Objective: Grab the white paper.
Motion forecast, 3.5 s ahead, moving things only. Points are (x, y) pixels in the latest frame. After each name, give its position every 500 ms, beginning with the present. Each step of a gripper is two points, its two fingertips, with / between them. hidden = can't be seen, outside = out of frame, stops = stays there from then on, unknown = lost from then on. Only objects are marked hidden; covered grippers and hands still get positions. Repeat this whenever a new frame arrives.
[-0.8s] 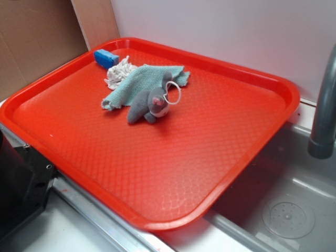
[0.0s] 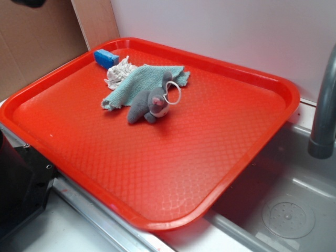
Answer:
crumpled white paper: (126, 75) (126, 75) (126, 75) (126, 74) (128, 74) (127, 70) (121, 60) (116, 46)
robot's right gripper: outside/(36, 3) (45, 25)/(80, 30) (78, 51)/(113, 57) (93, 68)/(126, 77) (108, 77)/(128, 83) (113, 77)/(121, 81) (96, 38)/(103, 41) (79, 19)/(87, 21)

